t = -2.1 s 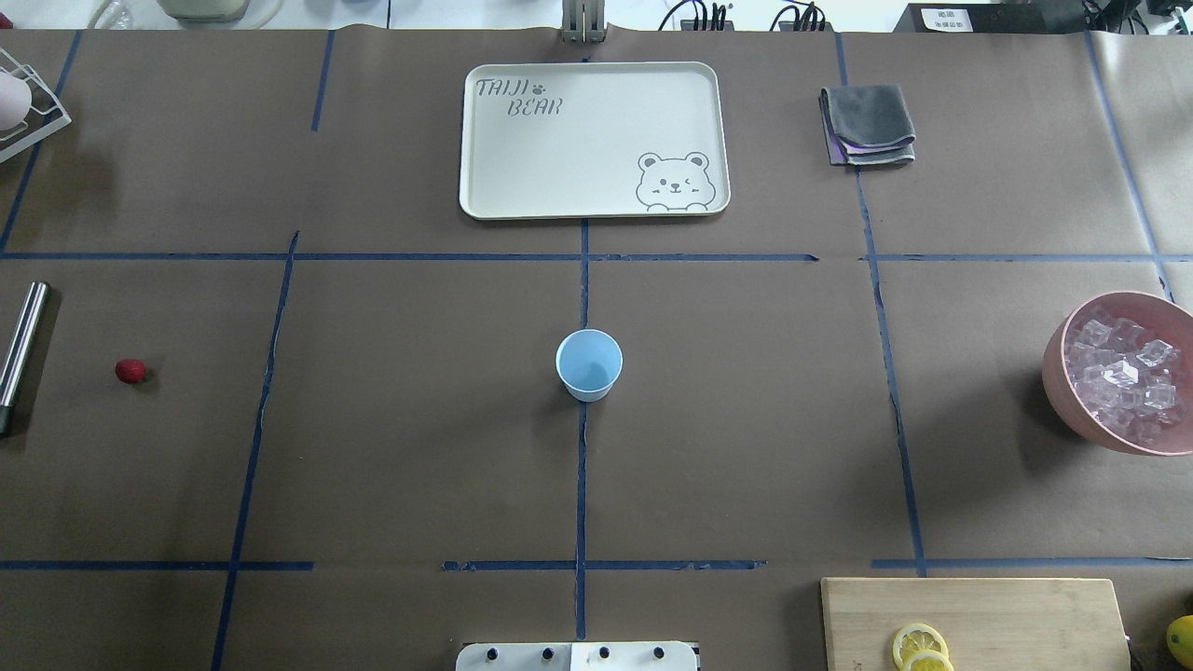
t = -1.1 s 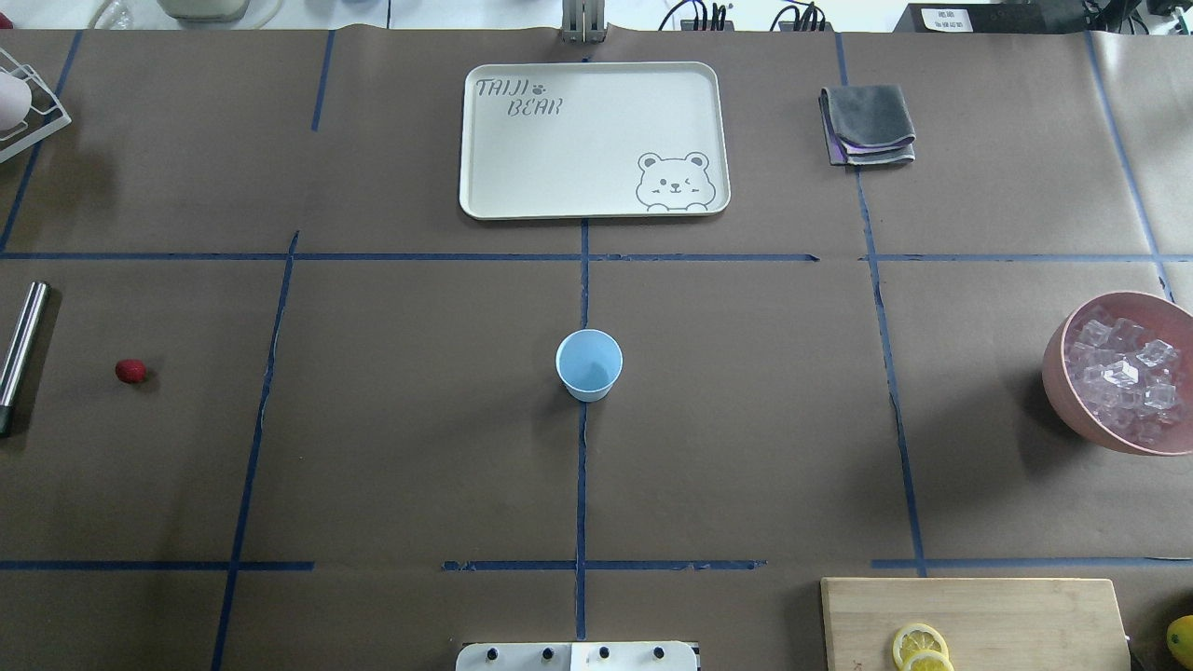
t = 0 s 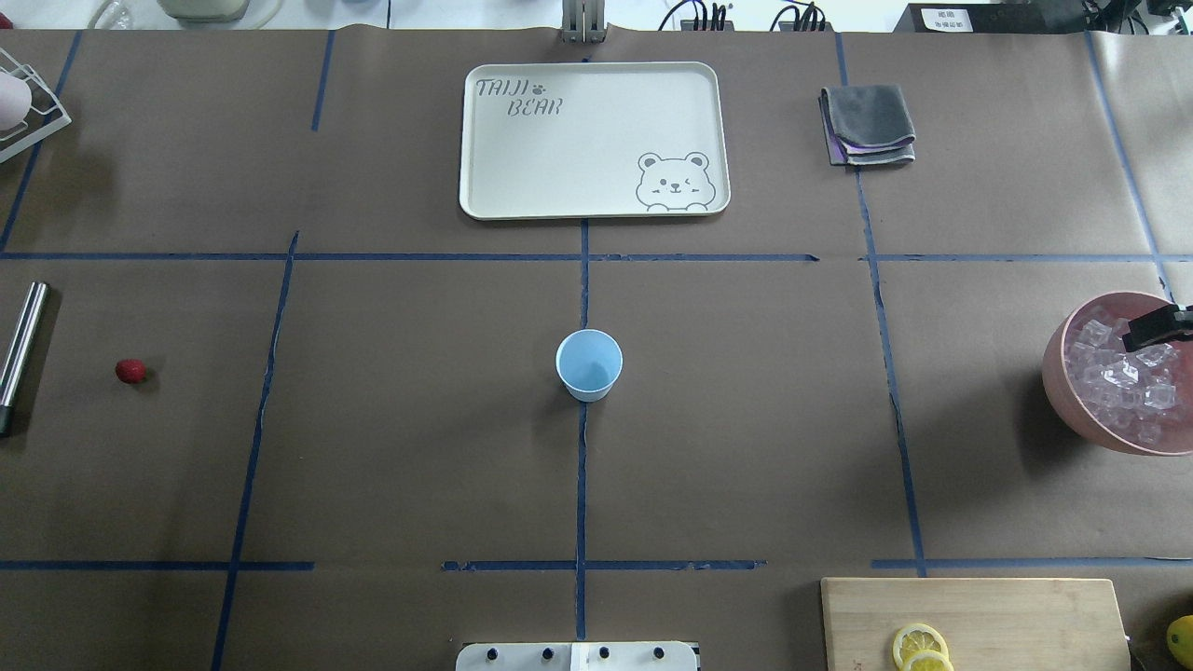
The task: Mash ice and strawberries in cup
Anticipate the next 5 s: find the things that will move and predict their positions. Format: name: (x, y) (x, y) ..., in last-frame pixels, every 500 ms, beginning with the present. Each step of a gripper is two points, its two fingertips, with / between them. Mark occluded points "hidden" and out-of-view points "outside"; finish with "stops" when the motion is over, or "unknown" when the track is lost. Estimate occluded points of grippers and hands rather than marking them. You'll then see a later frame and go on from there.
clear ice cube: (1156, 352) (1156, 352) (1156, 354) (1159, 358) (1143, 321) (1019, 275) (834, 277) (666, 316) (602, 350) (591, 364) (588, 376)
robot's right gripper: (1128, 345)/outside (1128, 350)/(1188, 346) (1133, 351)/(1173, 348) (1145, 351)/(1170, 349) (1132, 309)/(1158, 307) (1002, 266)/(1027, 261) (823, 272)/(848, 265) (648, 309)/(674, 305) (587, 349)/(613, 346) (579, 349)/(606, 347) (554, 340)/(628, 334)

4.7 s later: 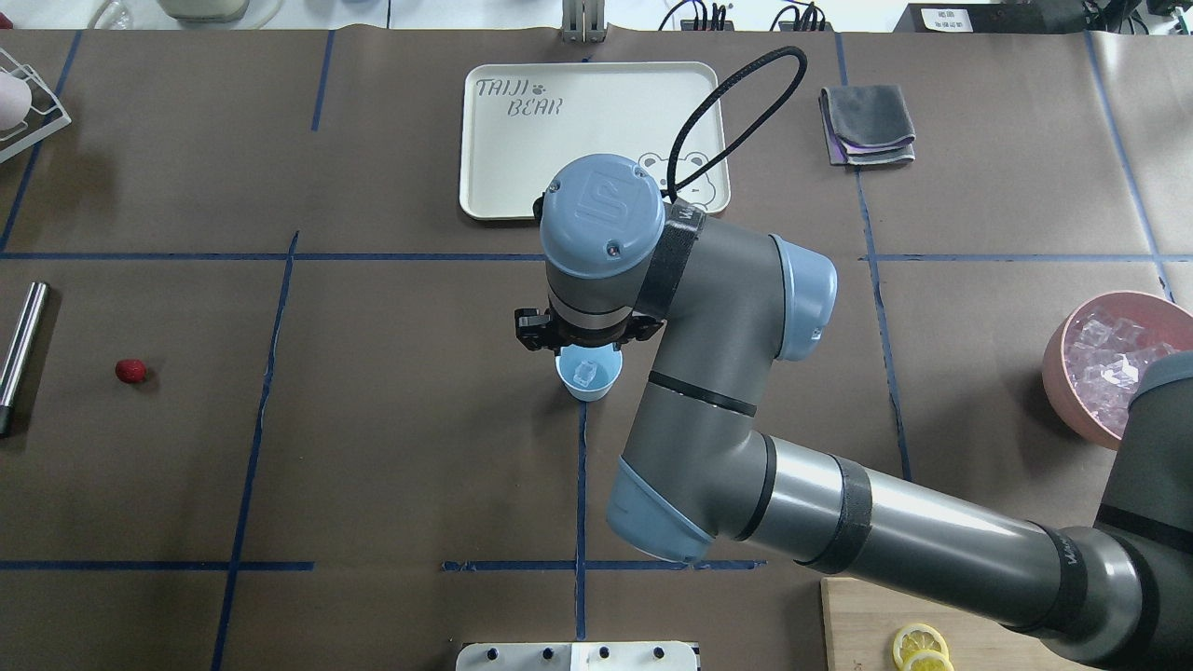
clear ice cube: (1120, 375) (1120, 375) (1120, 375) (1120, 375) (1120, 375) (1120, 375) (1120, 375) (1121, 378) (1122, 383) (1124, 378) (1116, 329)
robot's right gripper: (560, 346)/(613, 341) (585, 309)/(661, 305) (767, 249)/(841, 234) (977, 258)/(1041, 227) (1101, 314)/(1153, 278) (1106, 348)/(1155, 312) (1097, 373)/(1141, 339) (1104, 393)/(1143, 363) (1109, 394)/(1133, 375) (1112, 386)/(1124, 377) (1118, 338)/(1131, 330)

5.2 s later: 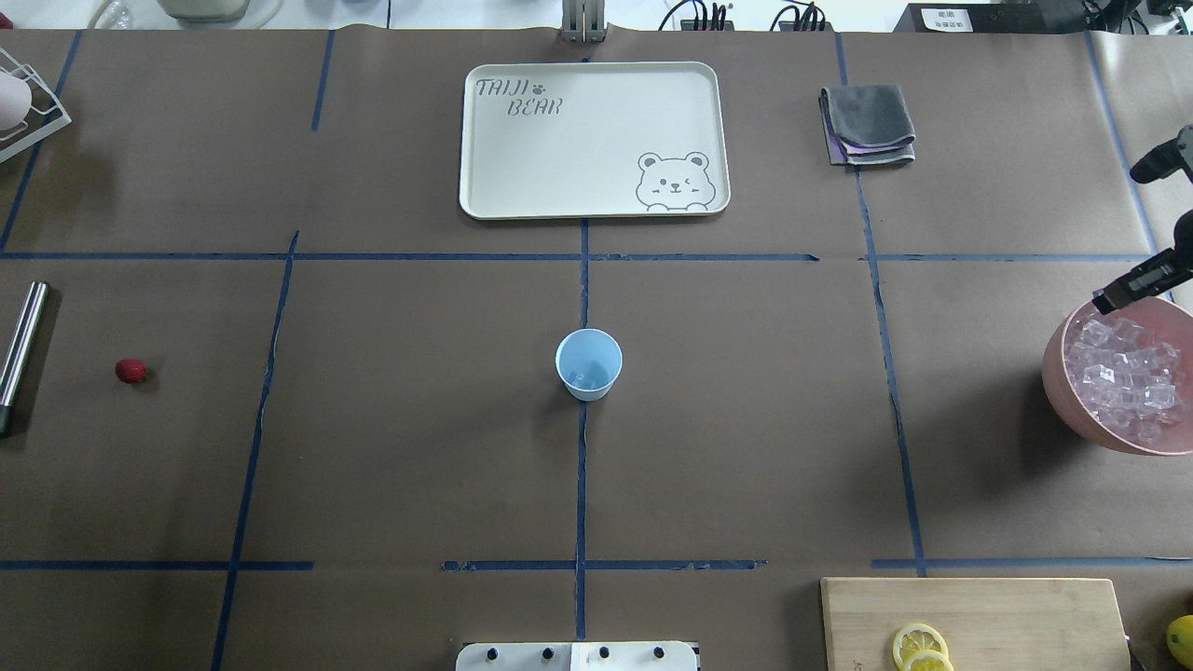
clear ice cube: (1107, 304) (995, 225) (830, 256) (742, 280) hidden hidden (595, 373) stops
robot's right gripper: (1098, 308)/(1113, 301) (991, 224)/(1008, 221) (810, 241)/(829, 241) (659, 303)/(678, 304) (584, 341)/(602, 342) (577, 357)/(604, 357) (565, 341)/(640, 340) (684, 279)/(759, 267) (892, 268)/(963, 243) (1078, 325)/(1139, 293) (1140, 377)/(1191, 343)

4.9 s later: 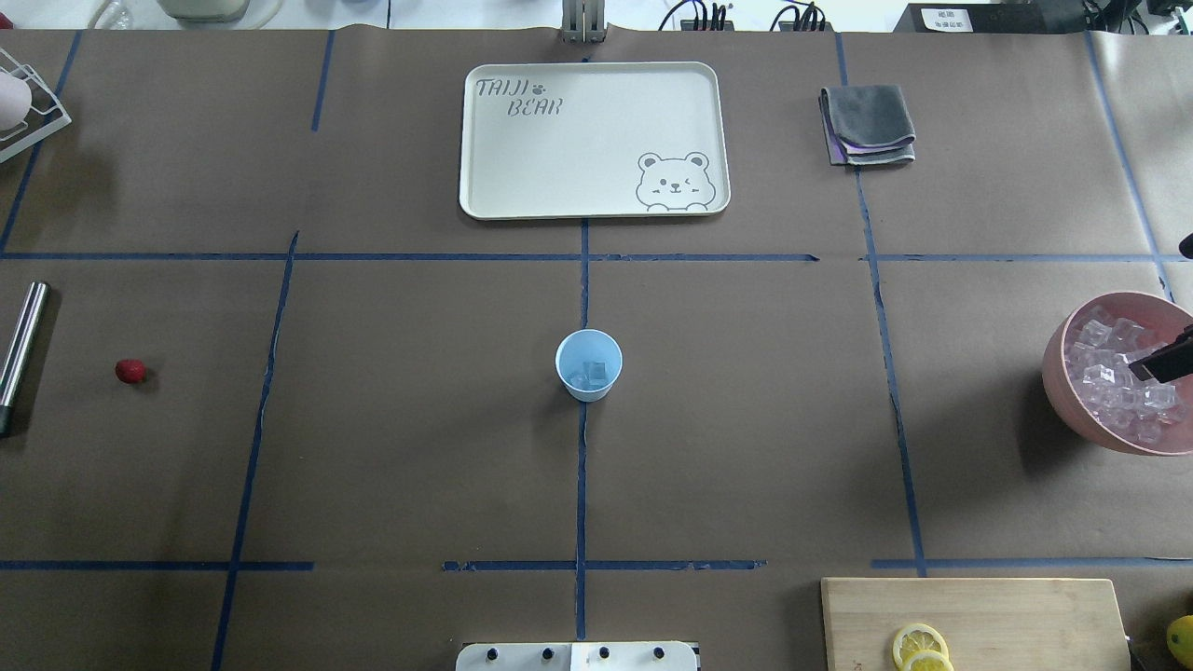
clear ice cube: (1159, 395) (1159, 395) (1159, 399) (1159, 403) (1159, 406) (1154, 358) (1019, 244) (824, 248) (681, 287) (597, 339) (586, 361)
robot's right gripper: (1135, 371)/(1187, 338) (1146, 384)/(1191, 353) (1140, 399)/(1181, 371) (1141, 410)/(1177, 385) (1147, 403)/(1164, 391) (1140, 350)/(1159, 338) (1010, 235)/(1032, 227) (774, 251)/(800, 247) (598, 307)/(625, 306) (573, 339)/(599, 339) (561, 350)/(613, 348)

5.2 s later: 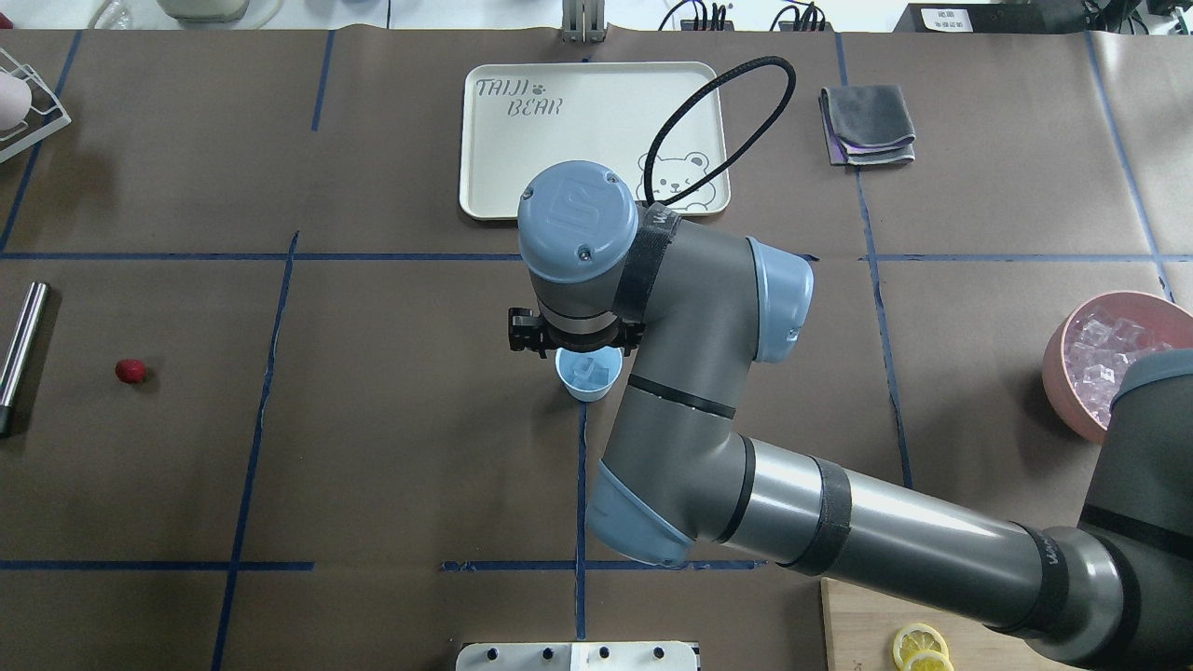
red strawberry: (131, 371) (131, 371) (131, 371) (131, 371) (131, 371) (131, 371) (131, 371) (131, 371) (131, 371) (131, 370) (163, 343)
robot's left gripper: outside outside outside outside outside outside (35, 301)/(103, 314) (83, 342)/(150, 354) (91, 354)/(156, 365) (110, 357)/(160, 366) (143, 346)/(165, 350)
robot's right gripper: (551, 347)/(622, 345) (613, 261)/(692, 259) (841, 160)/(916, 145) (1137, 167)/outside outside outside outside stops

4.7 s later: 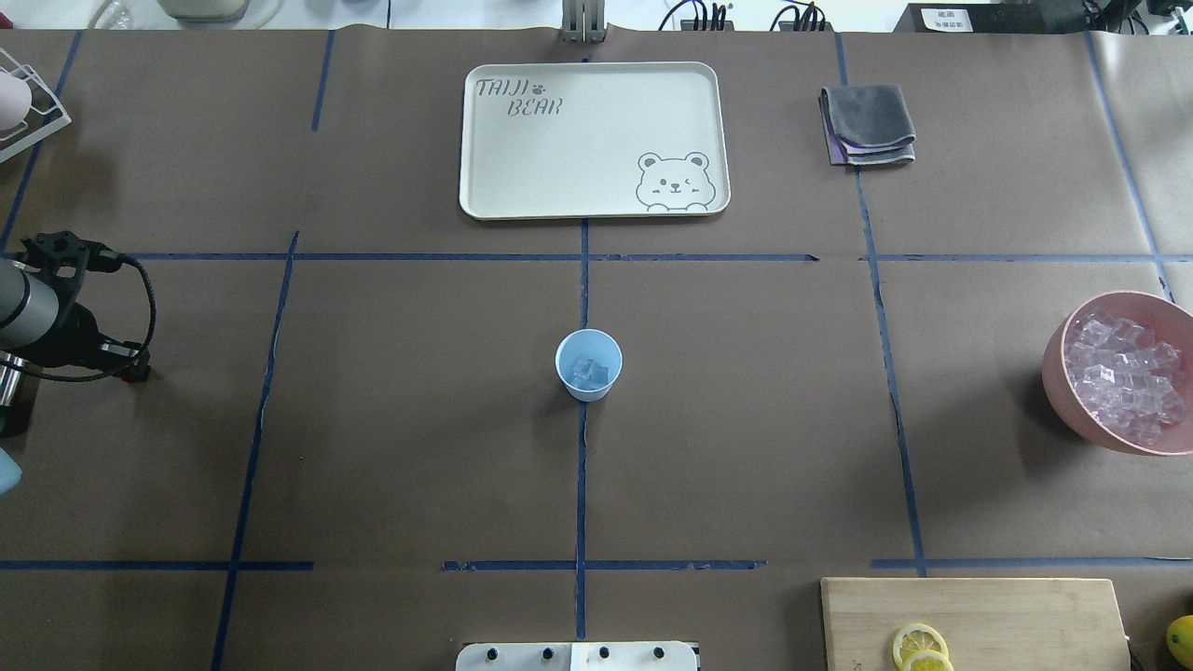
red strawberry: (131, 369) (196, 318) (303, 292) (468, 318) (561, 336) (583, 337) (598, 368) stops
robot's left gripper: (128, 358)/(156, 363) (167, 315)/(189, 319) (292, 269)/(317, 267) (477, 308)/(503, 304) (552, 323)/(578, 317) (574, 324)/(600, 318) (555, 329)/(622, 315) (464, 313)/(544, 309) (206, 253)/(287, 263) outside/(41, 241) outside

